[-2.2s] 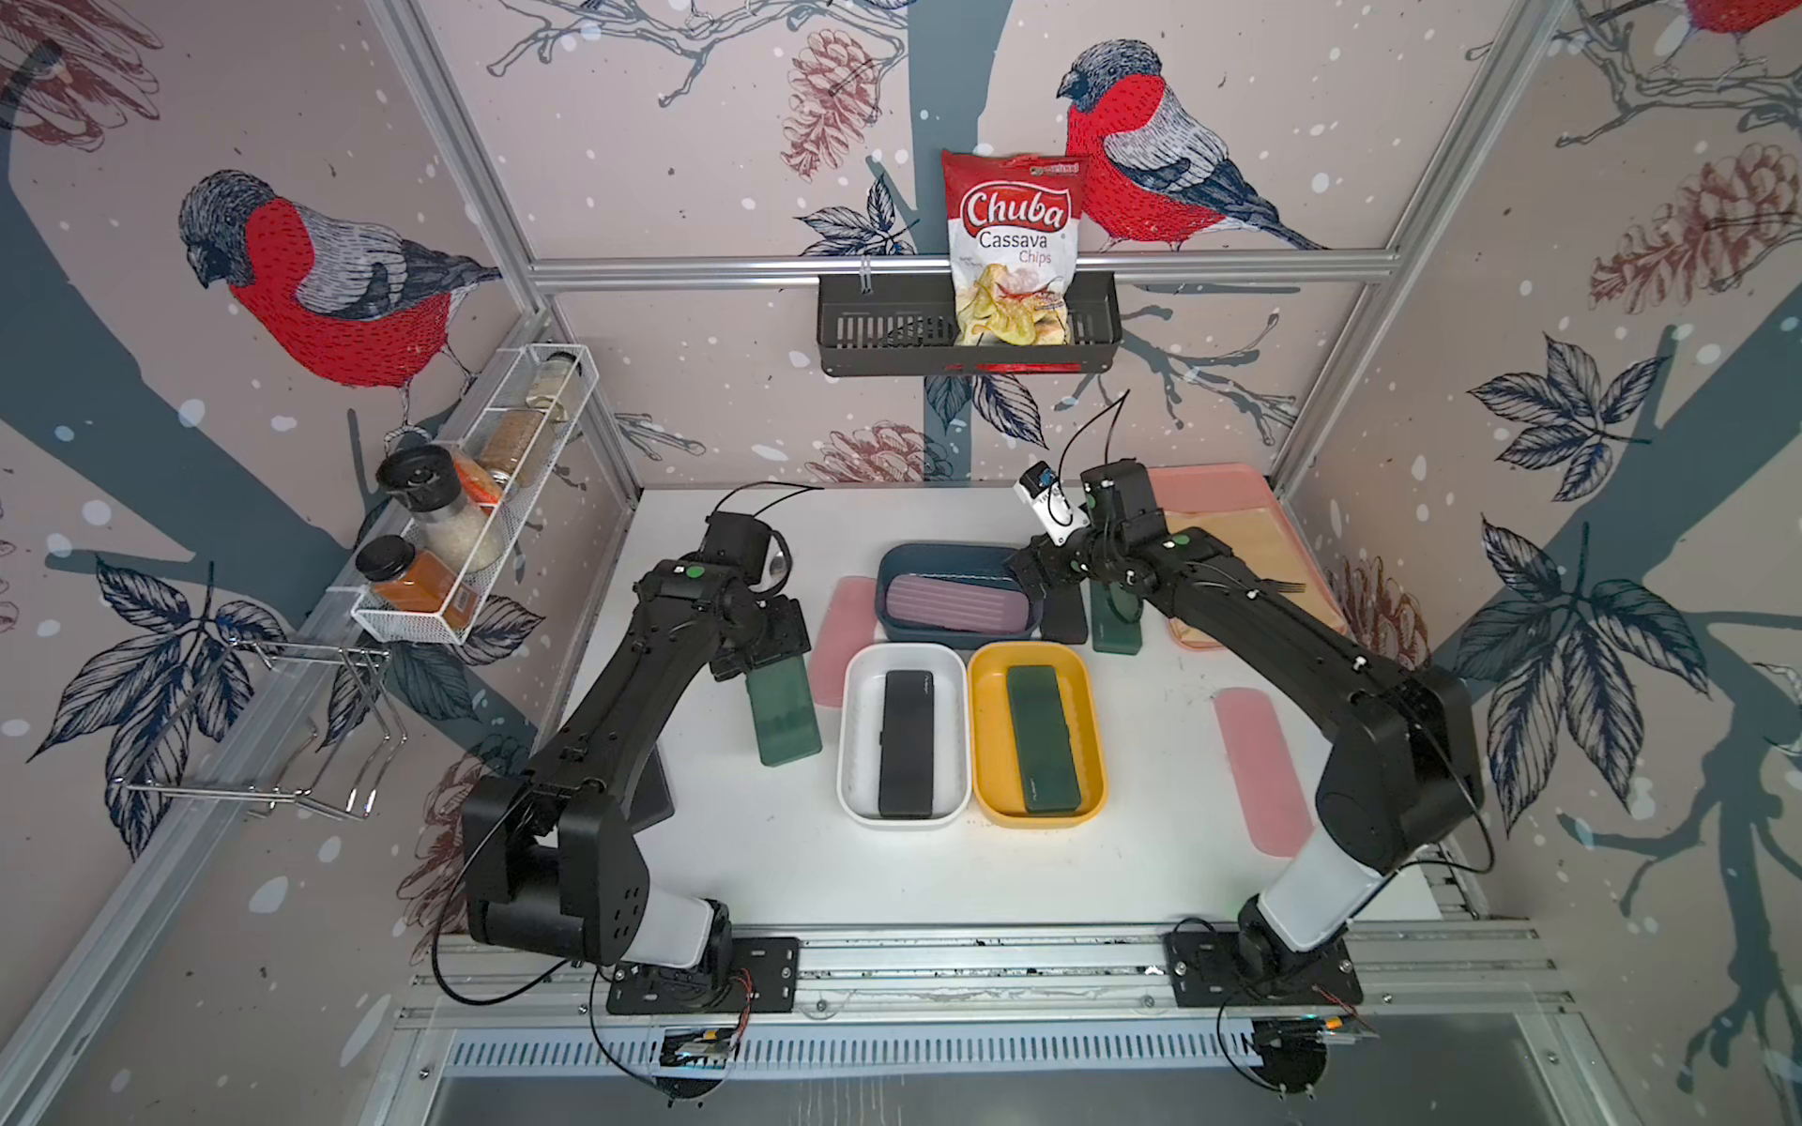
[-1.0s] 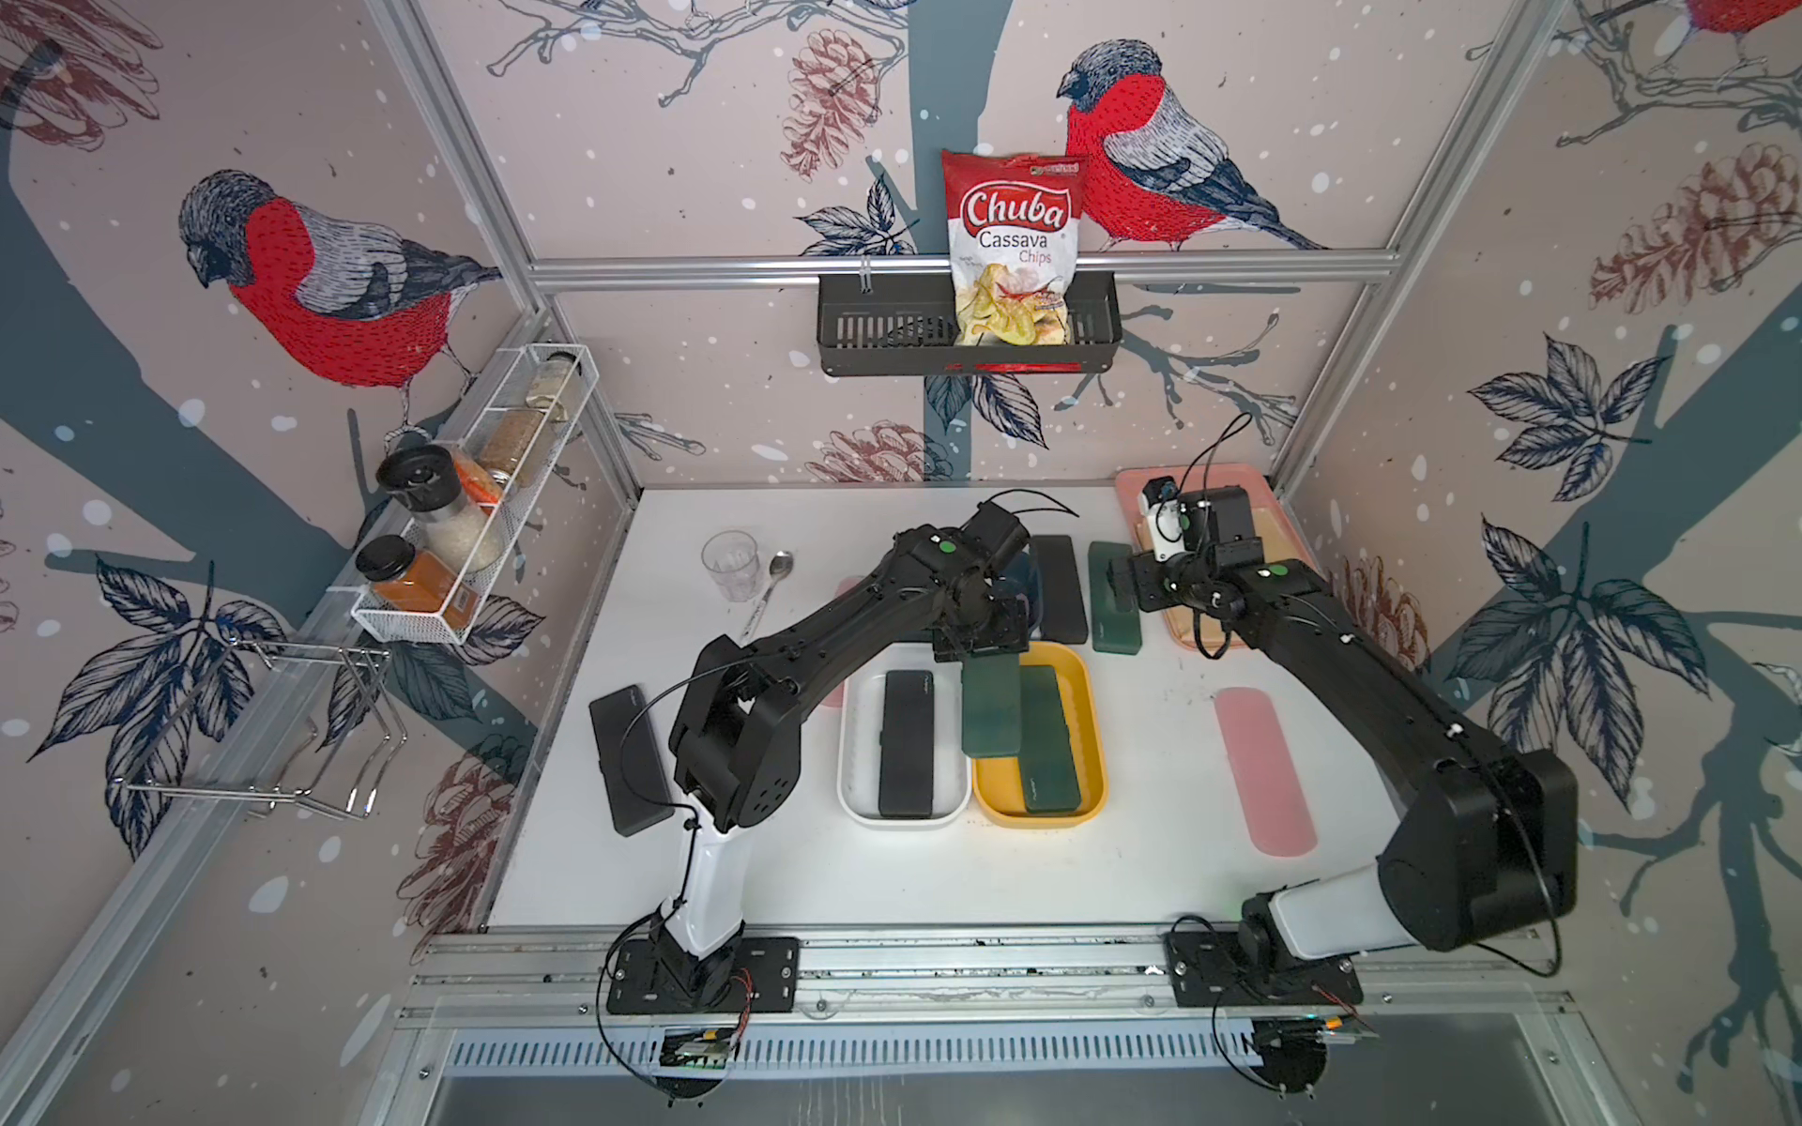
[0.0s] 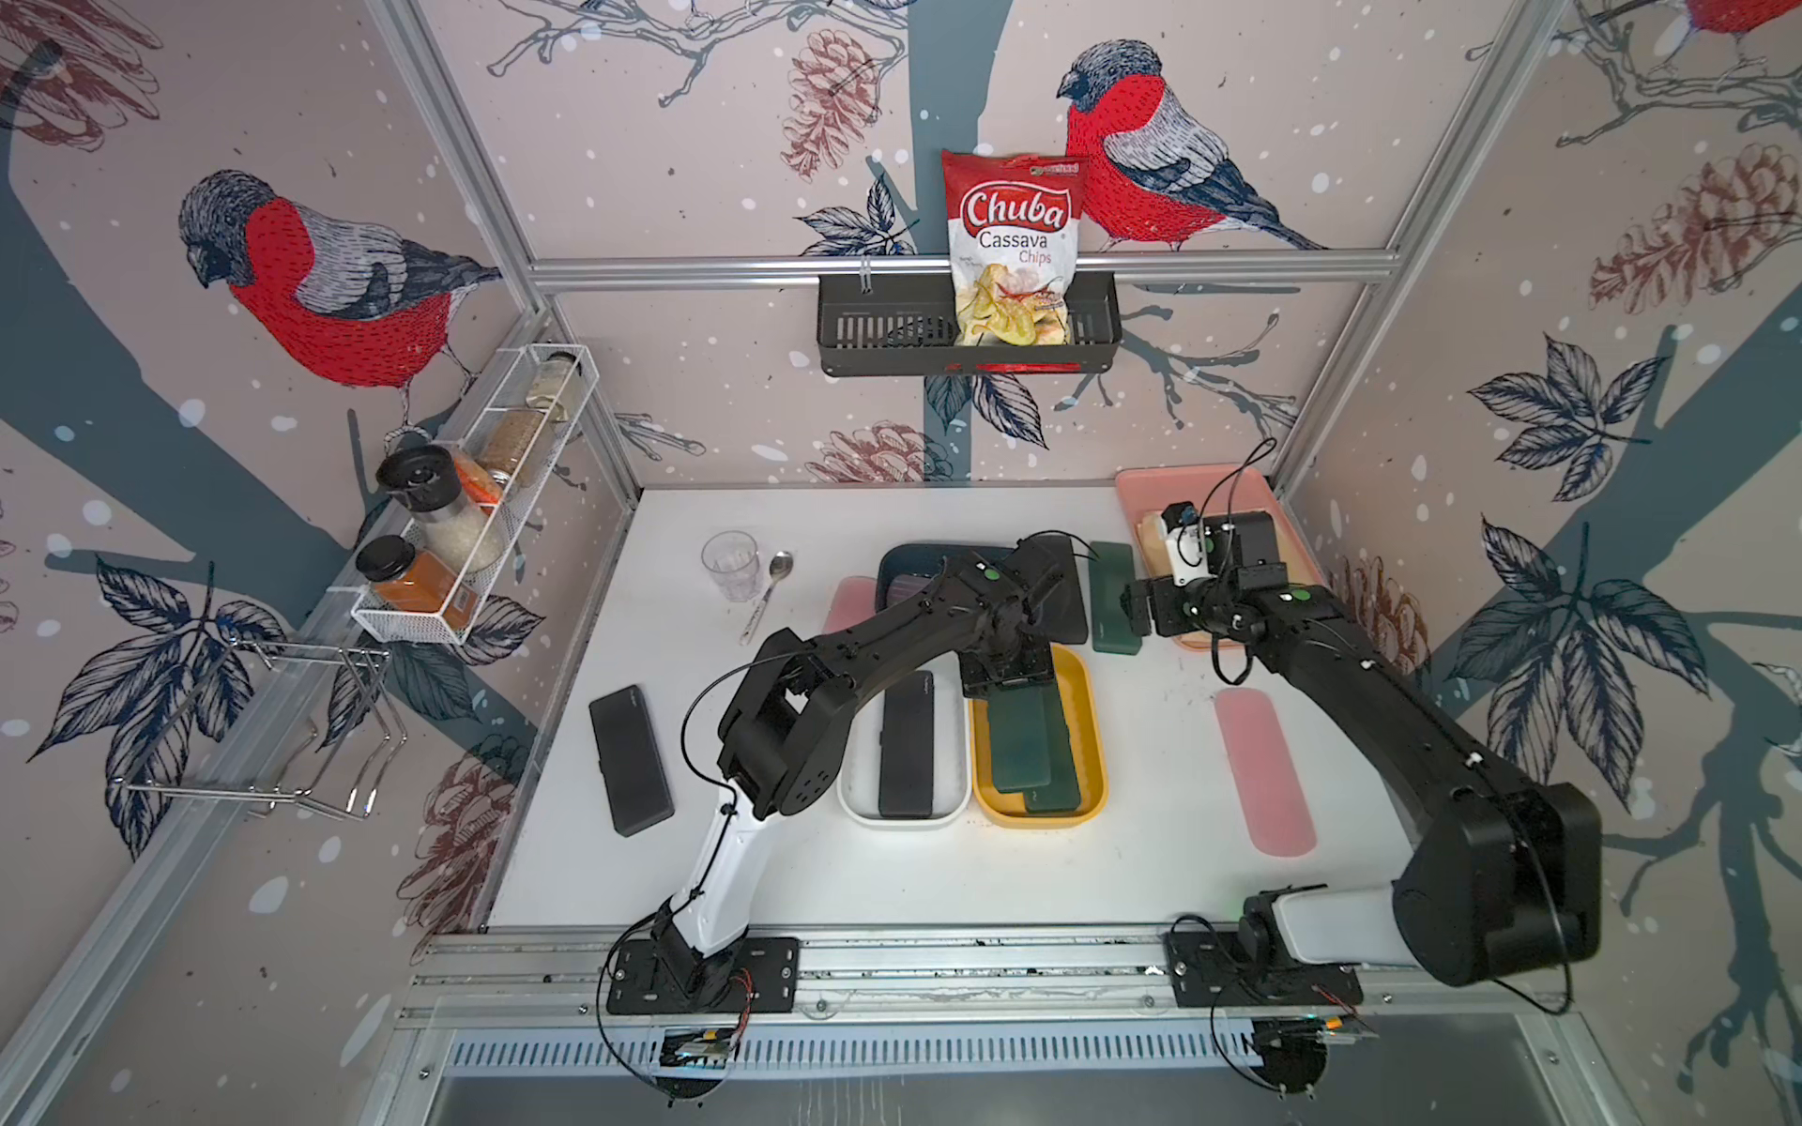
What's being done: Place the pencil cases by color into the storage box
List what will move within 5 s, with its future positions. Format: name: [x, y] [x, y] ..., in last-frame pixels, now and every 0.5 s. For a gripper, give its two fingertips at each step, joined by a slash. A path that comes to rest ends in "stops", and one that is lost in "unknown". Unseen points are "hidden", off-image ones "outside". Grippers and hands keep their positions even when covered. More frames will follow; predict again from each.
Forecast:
robot's left gripper: [996, 695]/[1044, 687] [994, 698]/[1041, 691] [992, 702]/[1039, 696] [992, 703]/[1042, 697] [989, 694]/[1047, 688] [986, 670]/[1046, 665] [972, 621]/[1037, 616] [956, 597]/[1024, 594] [929, 591]/[996, 586] stops
robot's right gripper: [1124, 598]/[1189, 584] [1126, 596]/[1190, 583] [1127, 598]/[1191, 585] [1131, 598]/[1195, 586] [1134, 598]/[1198, 586] [1133, 598]/[1197, 588] [1123, 589]/[1187, 586] [1104, 580]/[1165, 584] [1090, 577]/[1149, 582] stops

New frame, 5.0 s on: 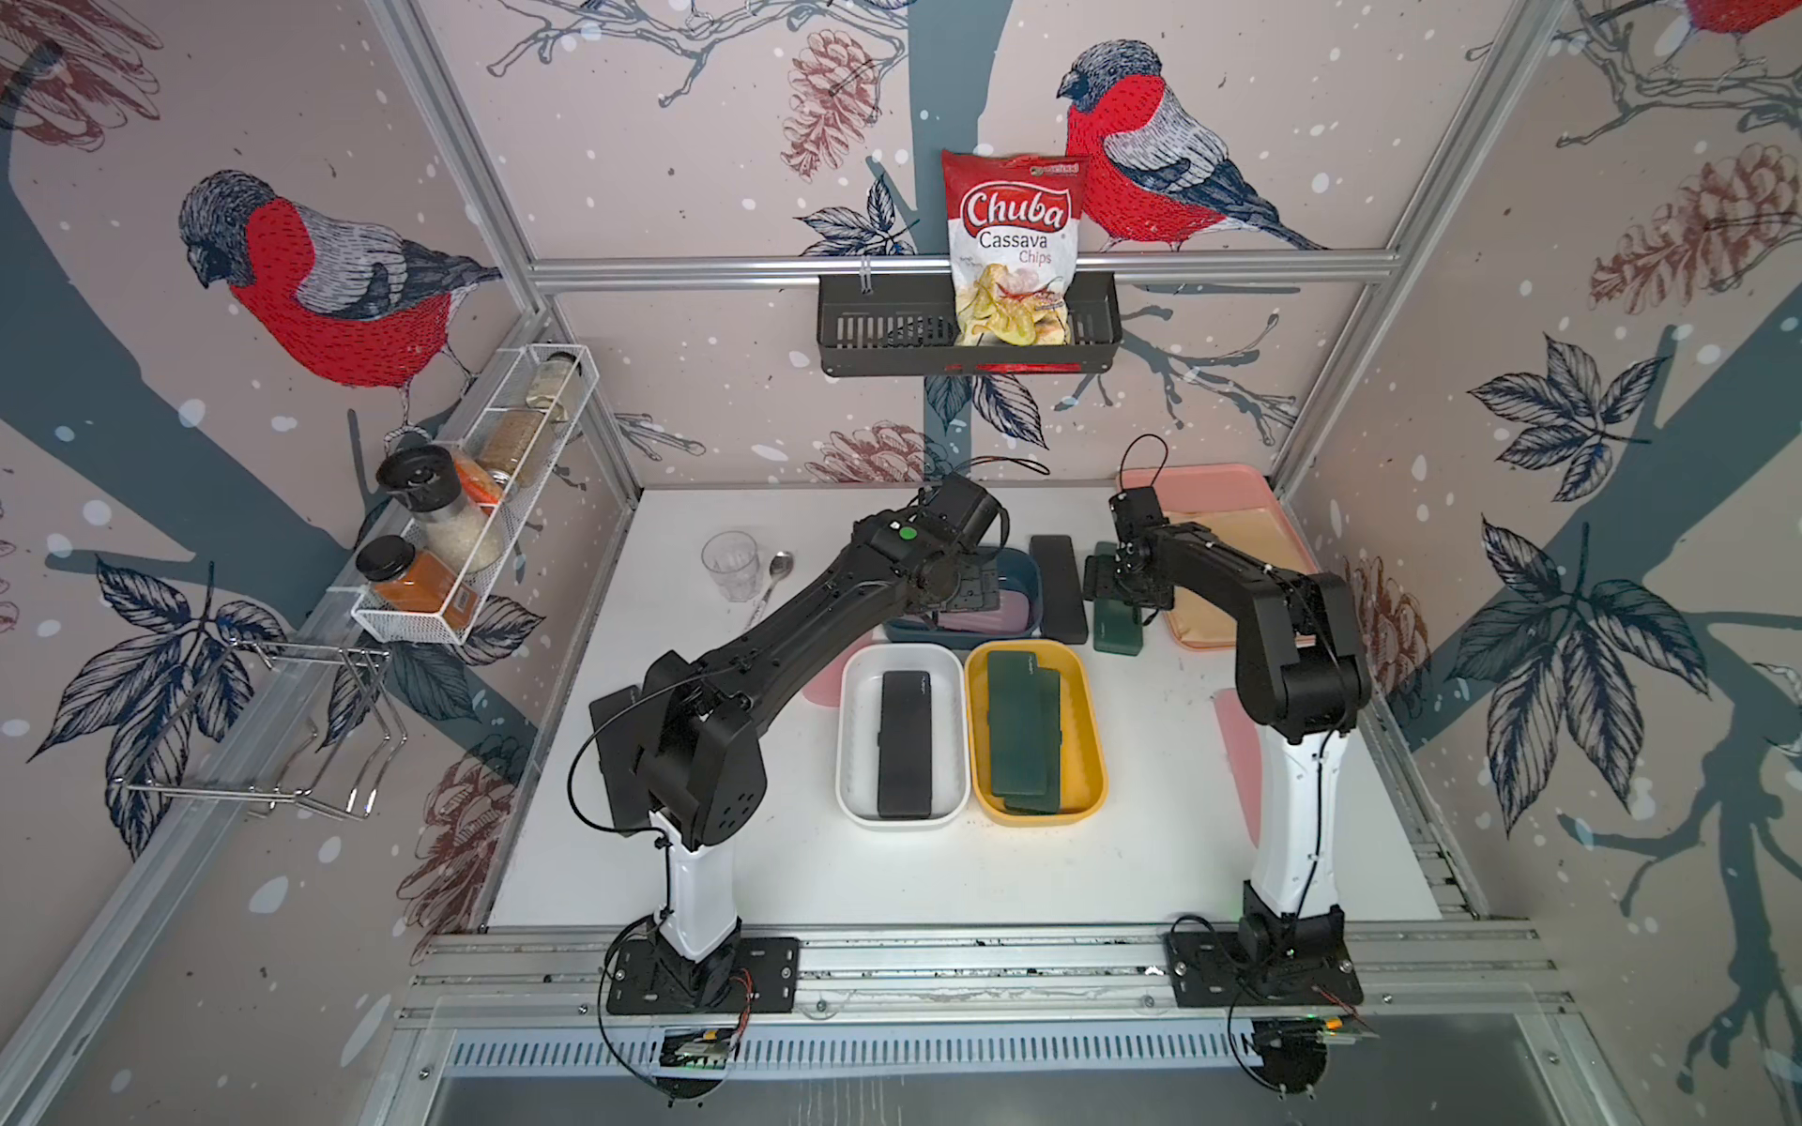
green pencil case: [1115, 597] [1121, 600] [1122, 584] [1118, 560] [1092, 591] [1067, 667] [1053, 701] [1048, 707] [1056, 726] stops
robot's left gripper: [915, 593]/[982, 588] [911, 594]/[978, 587] [892, 587]/[960, 578] [871, 585]/[938, 575] [858, 582]/[924, 571] [855, 574]/[919, 563] stops
robot's right gripper: [1091, 589]/[1141, 594] [1095, 589]/[1138, 594] [1101, 569]/[1145, 573] [1090, 549]/[1137, 550] [1061, 581]/[1109, 579] [1034, 656]/[1084, 656] [1022, 689]/[1071, 691] [1016, 691]/[1065, 693] [1020, 710]/[1069, 710] stops

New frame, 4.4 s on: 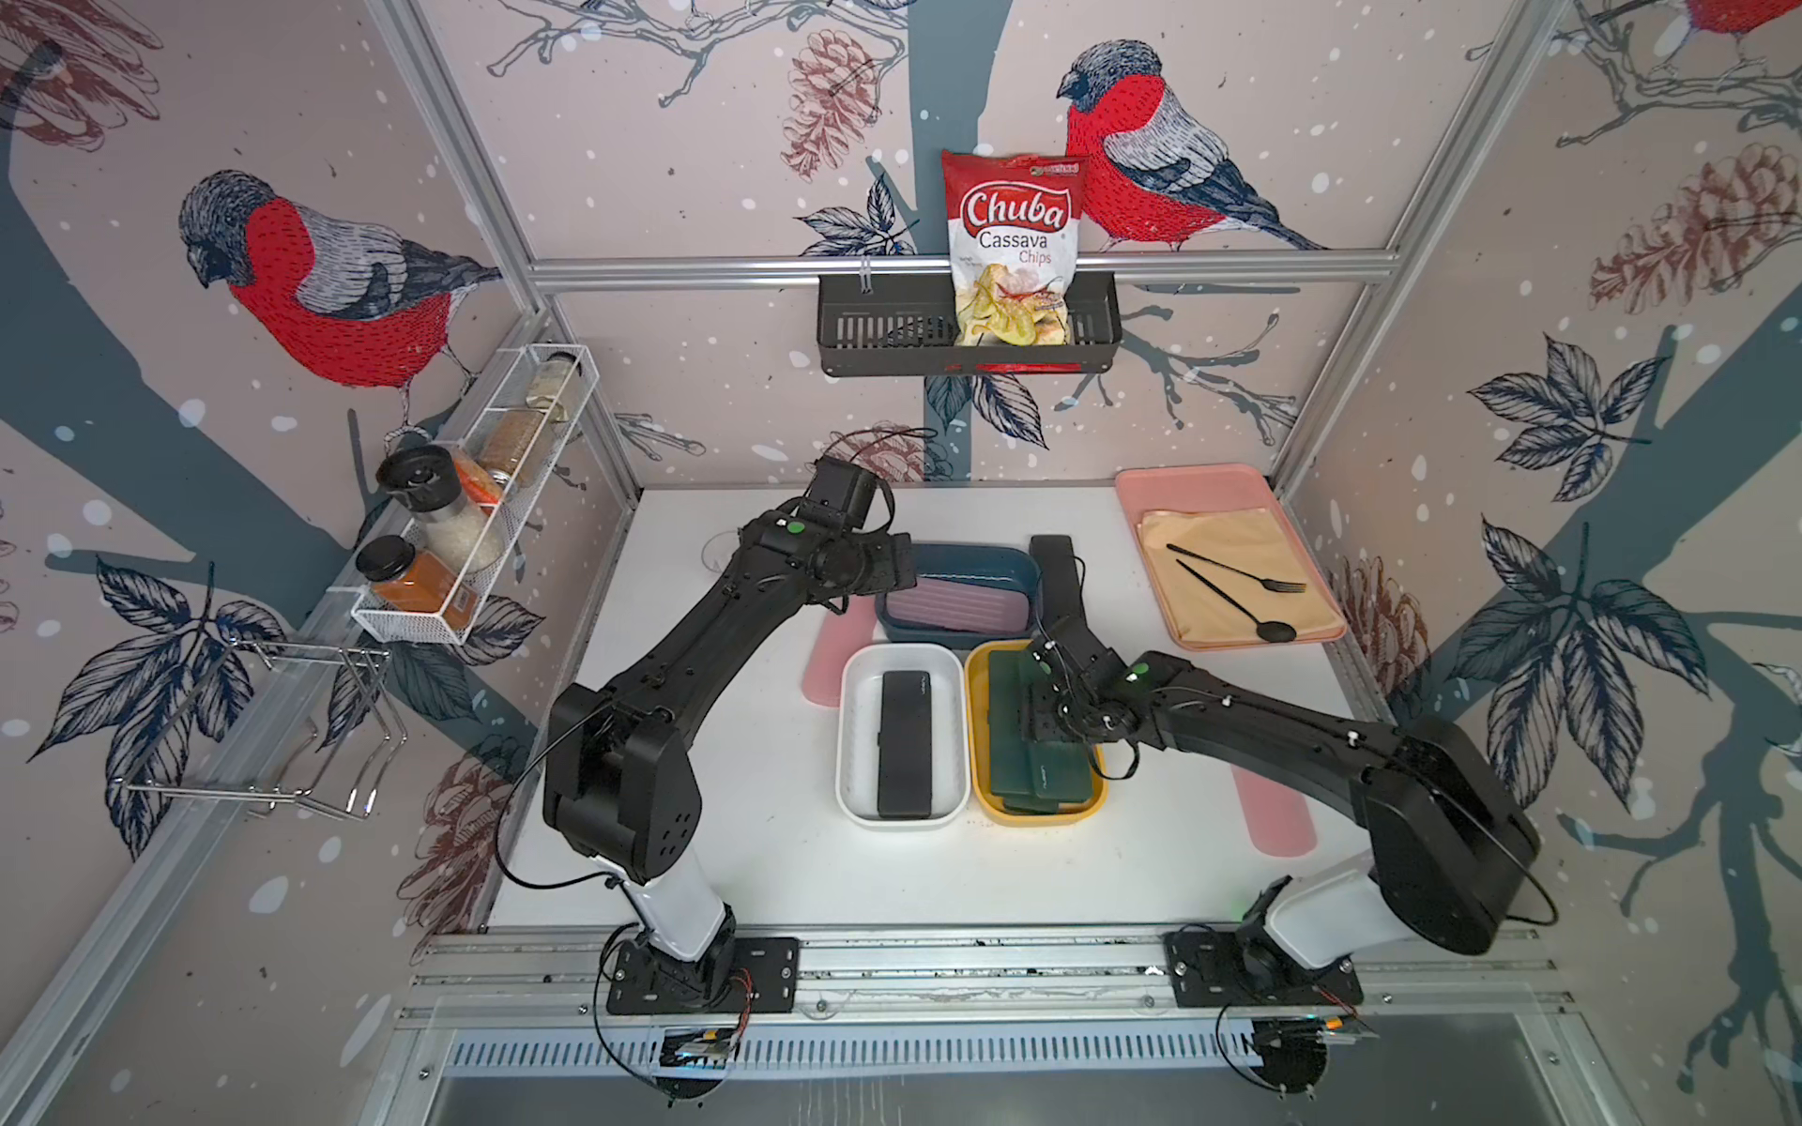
robot's left gripper: [846, 577]/[909, 567] [846, 578]/[909, 567] [846, 578]/[909, 567] [844, 582]/[907, 571] [821, 591]/[882, 581] [806, 609]/[865, 606] [813, 618]/[870, 617] [815, 624]/[871, 624] [817, 627]/[872, 627] [794, 625]/[850, 625] [800, 629]/[839, 628]
robot's right gripper: [1021, 714]/[1070, 714] [1019, 709]/[1067, 709] [1013, 711]/[1074, 710] [1018, 703]/[1081, 701] [1015, 689]/[1080, 686] [1019, 686]/[1084, 683] [1022, 684]/[1087, 682] [1019, 679]/[1084, 676] stops

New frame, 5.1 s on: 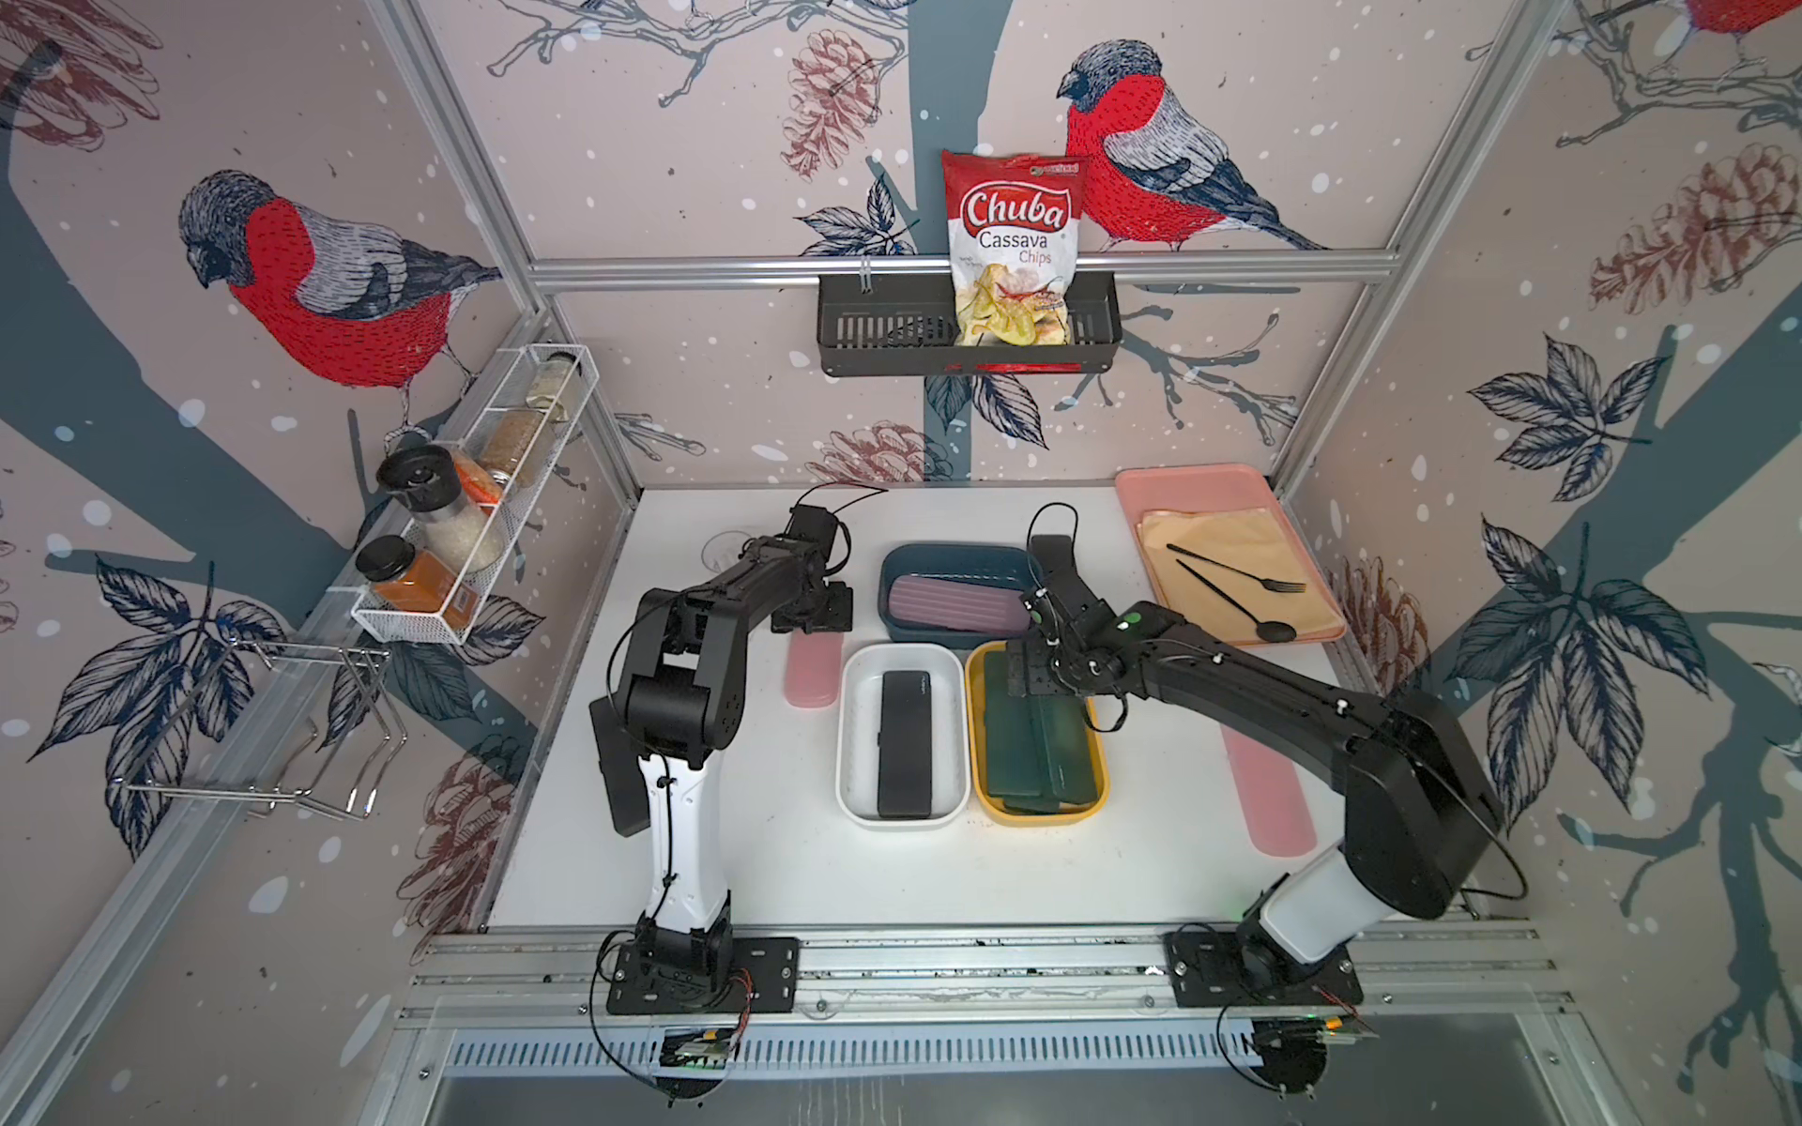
pink pencil case: [816, 642] [807, 609] [807, 569] [863, 535] [923, 536] [955, 556] [955, 578] [955, 595] stops
robot's left gripper: [798, 628]/[841, 626] [787, 602]/[834, 600] [791, 536]/[839, 542] [862, 504]/[900, 530] [929, 498]/[955, 536] [965, 522]/[984, 562] [968, 547]/[984, 587] [969, 566]/[983, 607] [969, 570]/[985, 618] [971, 563]/[987, 612] [974, 538]/[992, 590]
robot's right gripper: [1013, 670]/[1077, 667] [1018, 661]/[1082, 659] [1026, 643]/[1090, 644] [1050, 627]/[1113, 637] [1071, 628]/[1134, 642] [1095, 635]/[1157, 654] [1101, 635]/[1163, 655] [1103, 637]/[1166, 658] [1104, 640]/[1167, 661] [1110, 637]/[1173, 658] [1137, 632]/[1201, 654]

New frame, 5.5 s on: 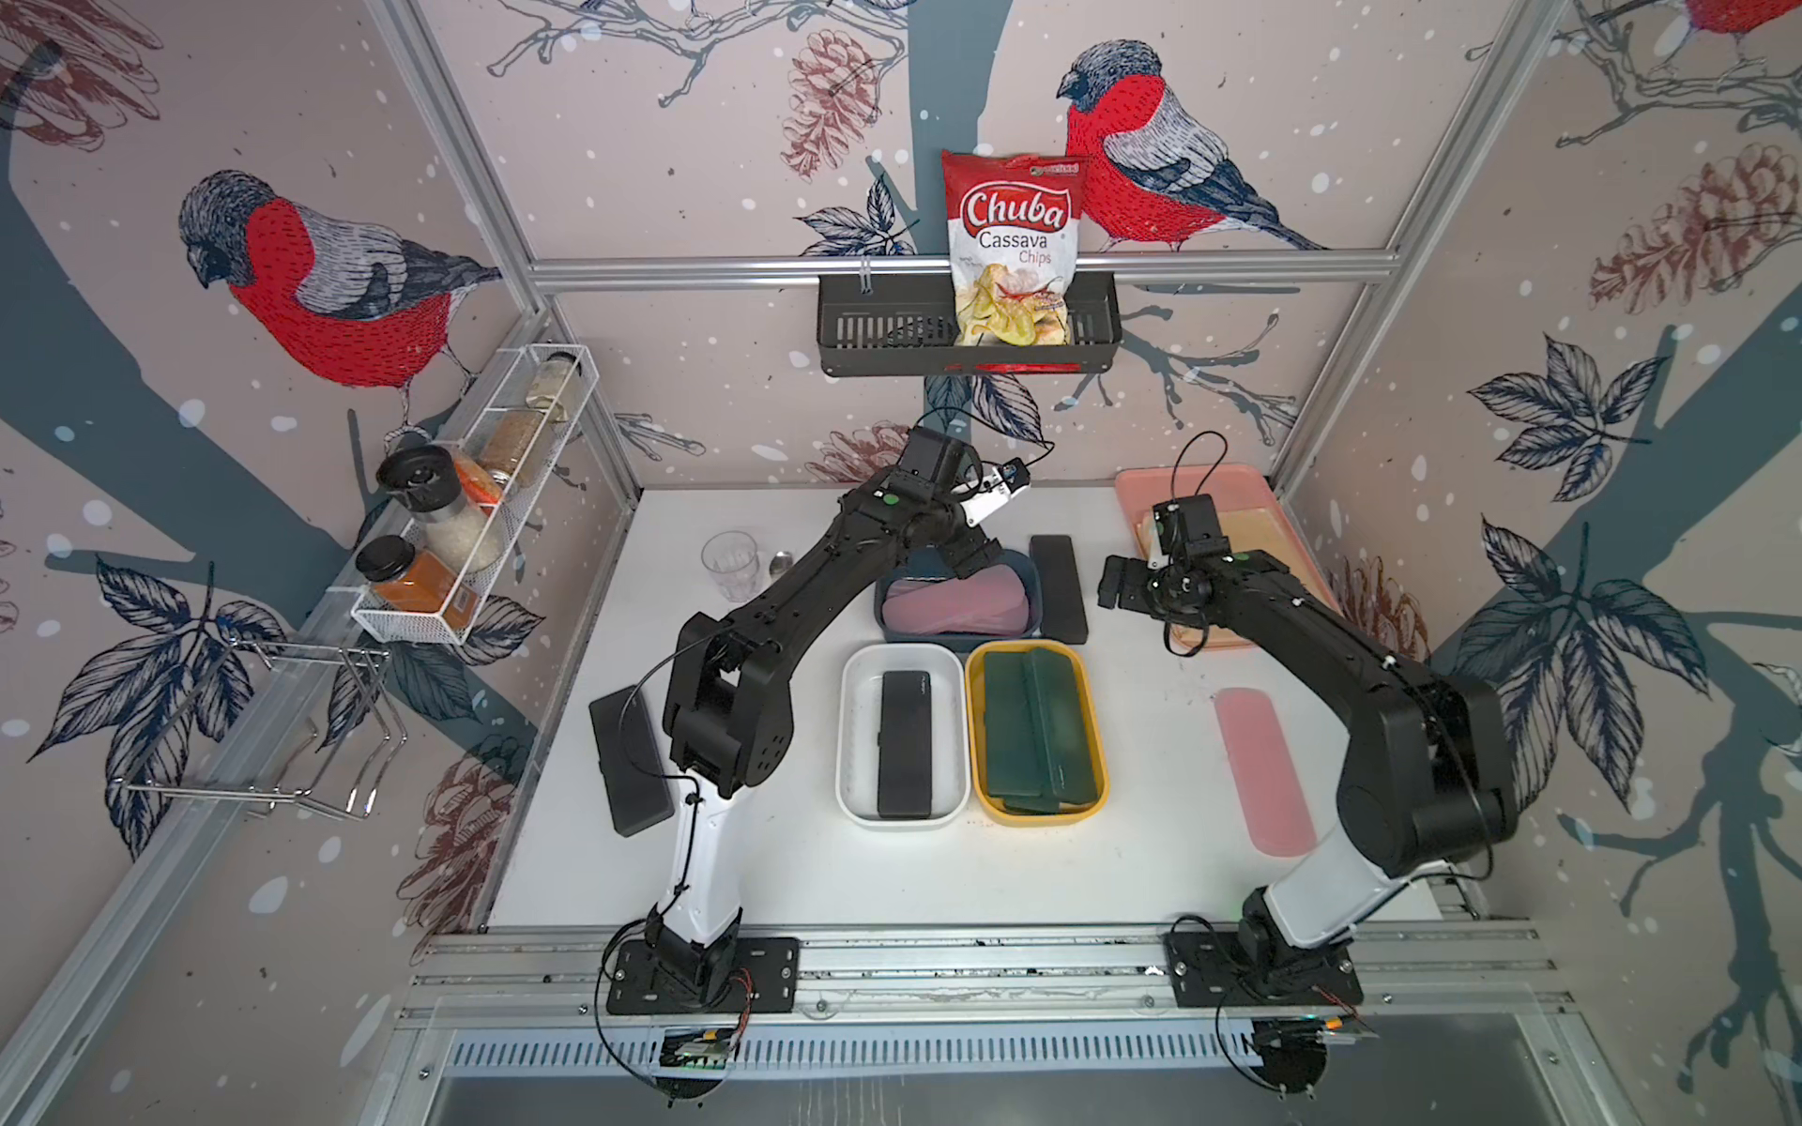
black pencil case: [1059, 588] [1059, 588] [1059, 588] [1059, 588] [1065, 593] [1072, 596] [1083, 591] [1094, 578] [1070, 578] [1031, 616] [994, 663]
robot's left gripper: [968, 495]/[998, 546] [920, 480]/[967, 521] [896, 494]/[947, 530] [892, 493]/[943, 529] [891, 498]/[942, 532] [887, 502]/[939, 536] [874, 502]/[932, 529] [855, 514]/[916, 534] [820, 514]/[884, 522] [805, 521]/[869, 525] [788, 533]/[855, 532]
robot's right gripper: [1100, 584]/[1160, 597] [1055, 551]/[1109, 559] [1029, 544]/[1081, 549] [1026, 548]/[1078, 552] [1041, 576]/[1095, 578] [1050, 594]/[1091, 595] [1060, 591]/[1102, 592] [1072, 577]/[1116, 577] [1042, 574]/[1089, 571] [998, 616]/[1047, 611] [963, 665]/[1013, 657]

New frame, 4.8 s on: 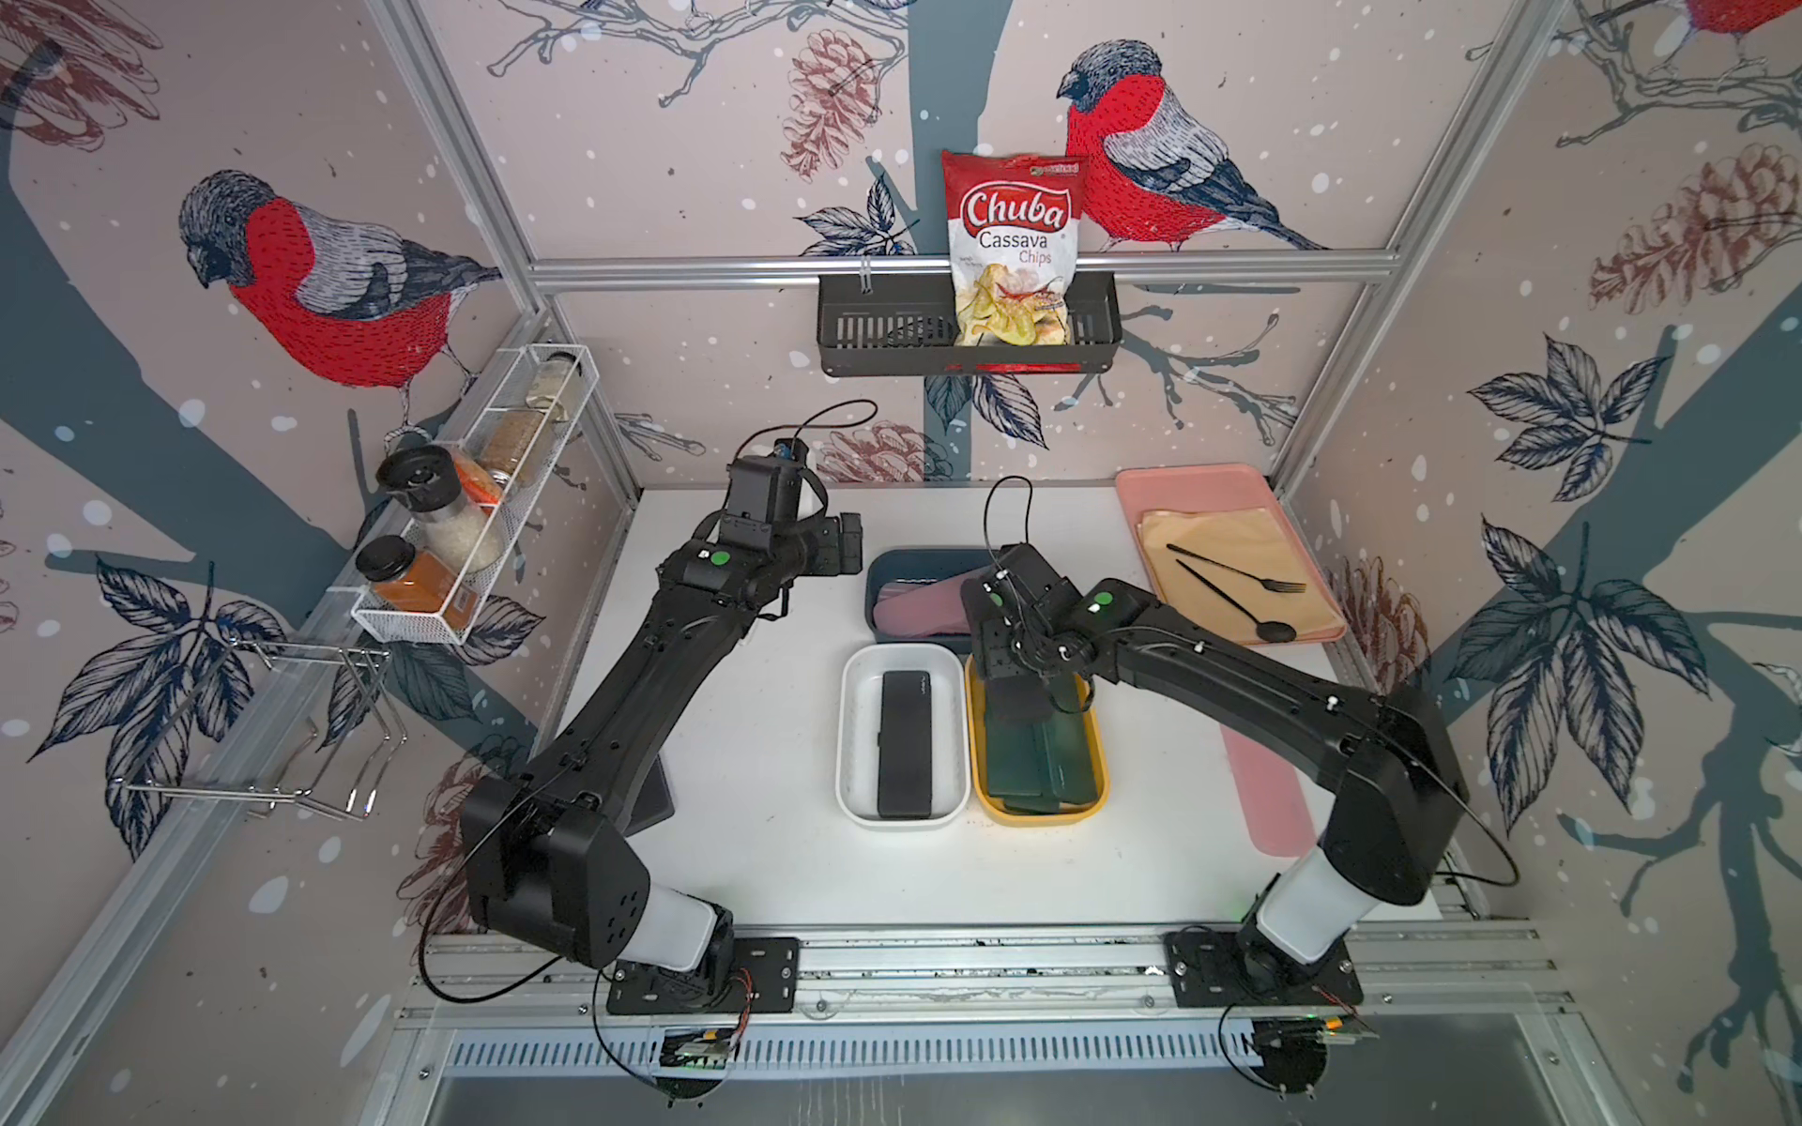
black pencil case: [1005, 650] [977, 682] [950, 709] [935, 719] [929, 722] [925, 729] [923, 738] stops
robot's left gripper: [794, 529]/[860, 530] [780, 541]/[847, 536] [774, 559]/[840, 546] [768, 574]/[835, 559] [764, 578]/[831, 562] [759, 593]/[826, 578] [752, 606]/[819, 588] [746, 614]/[814, 596] [744, 618]/[812, 600] [721, 634]/[789, 611] [677, 673]/[745, 642]
robot's right gripper: [975, 651]/[1025, 644] [948, 676]/[998, 670] [914, 707]/[964, 703] [899, 714]/[949, 710] [891, 720]/[941, 714] [890, 727]/[939, 720] [891, 737]/[939, 728] [884, 742]/[939, 730] [874, 738]/[936, 725] [869, 719]/[933, 703] [869, 707]/[932, 686]

